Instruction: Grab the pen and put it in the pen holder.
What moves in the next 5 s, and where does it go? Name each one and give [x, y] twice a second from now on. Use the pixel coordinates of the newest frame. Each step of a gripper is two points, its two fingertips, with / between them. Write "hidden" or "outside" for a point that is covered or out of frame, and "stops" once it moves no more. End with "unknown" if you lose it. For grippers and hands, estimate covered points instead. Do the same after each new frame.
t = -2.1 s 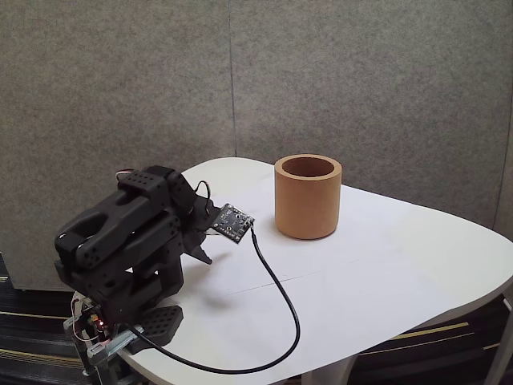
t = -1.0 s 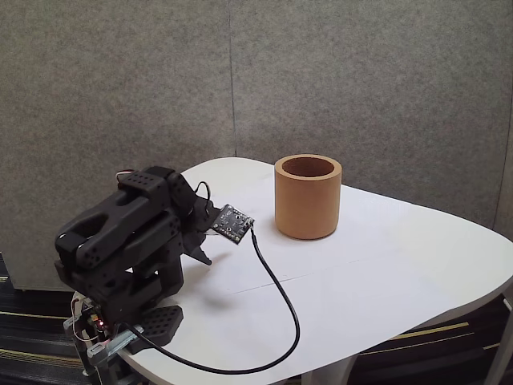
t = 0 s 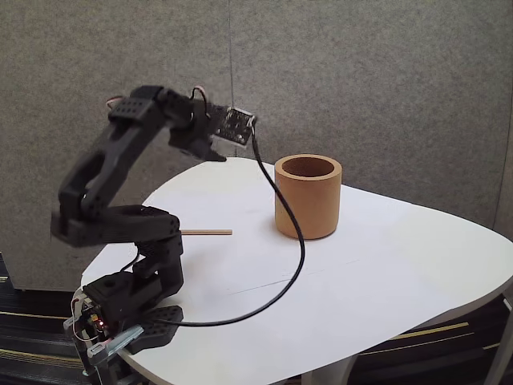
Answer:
wooden pen: [192, 233] [192, 233] [192, 233] [192, 233] [192, 233] [192, 228] [192, 204] [192, 180] [207, 153] [283, 116] [342, 100]
gripper: [232, 167]/[235, 136] [204, 202]/[207, 186] [191, 231]/[192, 215] [176, 247]/[174, 233] [174, 250]/[172, 238] [173, 250]/[172, 239] [174, 247]/[174, 247] [177, 228]/[177, 227] [196, 146]/[196, 146] [276, 120]/[276, 119] [329, 112]/[329, 112]

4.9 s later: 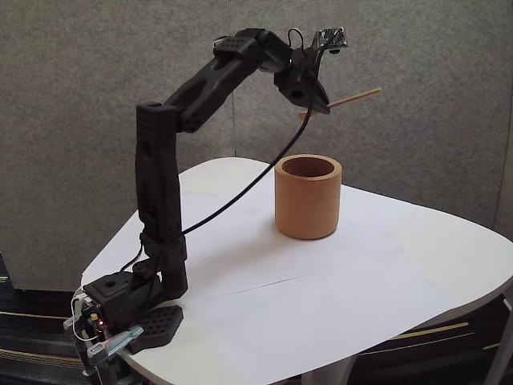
wooden pen: [341, 103] [348, 88] [321, 102] [318, 107] [315, 128] [313, 149] [313, 149] [305, 178] stops
gripper: [325, 115]/[325, 114] [338, 105]/[338, 105] [311, 127]/[310, 127] [320, 125]/[320, 125] [315, 157]/[315, 157] [313, 163]/[313, 163] [313, 163]/[313, 163] [316, 164]/[307, 161] [320, 138]/[310, 136] [311, 111]/[301, 108] [268, 128]/[262, 118]

